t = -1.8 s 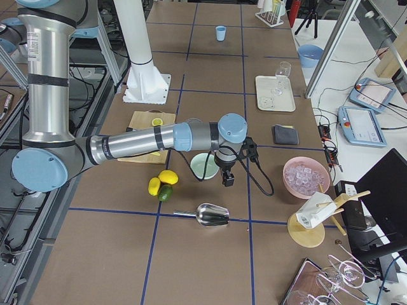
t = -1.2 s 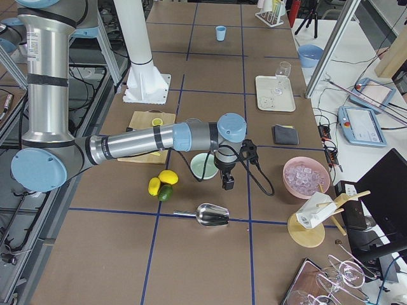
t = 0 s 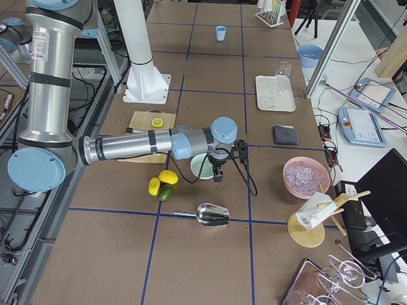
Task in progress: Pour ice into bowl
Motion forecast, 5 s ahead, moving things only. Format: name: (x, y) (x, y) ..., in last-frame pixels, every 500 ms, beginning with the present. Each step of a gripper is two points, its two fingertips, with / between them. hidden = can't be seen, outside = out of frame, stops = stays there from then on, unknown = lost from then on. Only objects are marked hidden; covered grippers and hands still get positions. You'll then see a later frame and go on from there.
pale green bowl: (204, 166) (204, 166) (204, 166) (205, 163) (206, 155) (210, 128) (214, 101) (218, 76) stops
robot's left gripper: outside outside outside outside outside outside outside outside outside outside outside/(220, 3)
robot's right gripper: (213, 158)/(216, 177) (212, 163)/(211, 181) (209, 166)/(207, 184) (205, 175)/(204, 183) (206, 166)/(206, 167) (212, 139)/(211, 139) (214, 105)/(214, 105) (212, 82)/(212, 82) (212, 82)/(212, 82) (213, 80)/(211, 83) (220, 71)/(214, 83)

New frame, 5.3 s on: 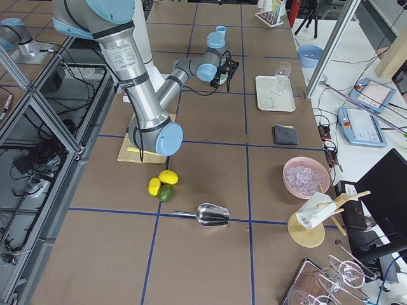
robot's left gripper: (226, 1)/(220, 4) (223, 9)/(219, 12) (218, 20)/(216, 24) (211, 23)/(210, 28) (213, 26)/(213, 32) (216, 29)/(216, 36) (217, 32)/(218, 39) (220, 31)/(221, 37) (222, 31)/(223, 37) (223, 31)/(224, 36) (225, 27)/(224, 33)
robot's right gripper: (223, 74)/(216, 86) (225, 81)/(217, 94) stops

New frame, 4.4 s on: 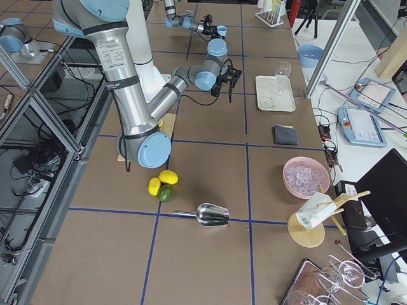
light blue cup: (221, 32) (220, 35) (219, 37) (216, 44) (214, 50) hidden hidden hidden hidden hidden (224, 51)
robot's left gripper: (223, 31)/(224, 36) (225, 27)/(224, 33) (226, 30)/(223, 37) (222, 42)/(217, 50) (221, 53)/(216, 62) (223, 56)/(218, 64) (226, 55)/(222, 61) (228, 54)/(223, 59) (228, 53)/(224, 57) (228, 52)/(224, 56) (229, 47)/(225, 53)
robot's right gripper: (224, 83)/(217, 96) (224, 83)/(217, 96) (224, 91)/(216, 103) (224, 94)/(217, 107) stops

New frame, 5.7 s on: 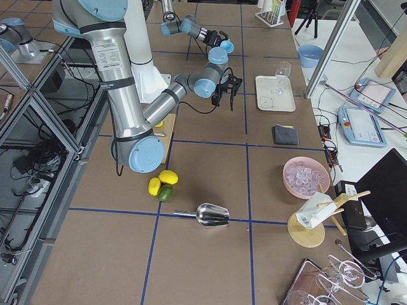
light blue cup: (226, 47) (226, 39) (226, 30) (225, 27) (222, 30) (220, 32) (218, 34) (217, 35) stops
robot's left gripper: (231, 44)/(226, 53) (227, 41)/(225, 49) (227, 29)/(227, 36) (226, 22)/(227, 28) (221, 28)/(222, 33) (221, 30)/(222, 35) (220, 32)/(220, 37) (218, 33)/(219, 38) (217, 33)/(218, 39) (214, 36)/(214, 42) (211, 37)/(211, 43)
robot's right gripper: (225, 92)/(217, 105) (225, 90)/(218, 103) (226, 89)/(219, 102) (226, 88)/(219, 101) (226, 87)/(219, 101) (226, 86)/(219, 100) (226, 86)/(219, 100) (226, 86)/(219, 100) (226, 85)/(219, 98) (226, 83)/(218, 96) (225, 82)/(218, 95)

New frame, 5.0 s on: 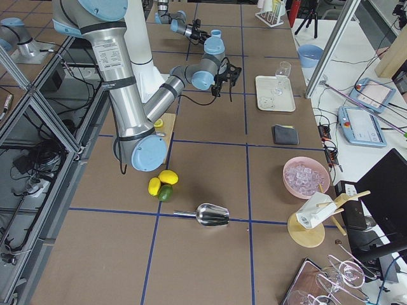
robot's left gripper: (211, 37)/(211, 43) (211, 32)/(211, 38) (209, 27)/(207, 33) (209, 19)/(206, 24) (213, 12)/(210, 17) (218, 10)/(214, 15) (227, 7)/(223, 13) (233, 3)/(230, 9) stops
robot's right gripper: (225, 82)/(218, 95) (226, 80)/(219, 93) (226, 78)/(219, 91) (226, 77)/(219, 91) (227, 77)/(219, 91) (227, 77)/(220, 91) (225, 75)/(218, 89) (217, 70)/(211, 83) (219, 69)/(213, 81) (216, 78)/(211, 88) (213, 83)/(212, 85)

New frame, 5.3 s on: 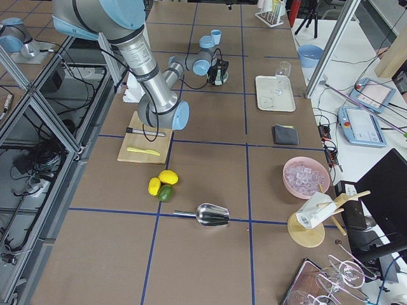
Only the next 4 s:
pale green bowl: (218, 76) (220, 98) (221, 119) (221, 136) (219, 146) (218, 157) (218, 158) stops
robot's left gripper: (231, 3)/(230, 8) (231, 3)/(229, 8) (231, 3)/(230, 8) (231, 2)/(229, 7) (231, 2)/(229, 7) (231, 2)/(229, 7) (231, 2)/(229, 7) (231, 1)/(227, 6) outside
robot's right gripper: (214, 83)/(214, 83) (215, 93)/(215, 93) (219, 120)/(219, 121) (217, 153)/(217, 153) (215, 165)/(215, 165) (215, 168)/(215, 169) (217, 166)/(215, 174) (222, 161)/(222, 179) (225, 172)/(227, 193)

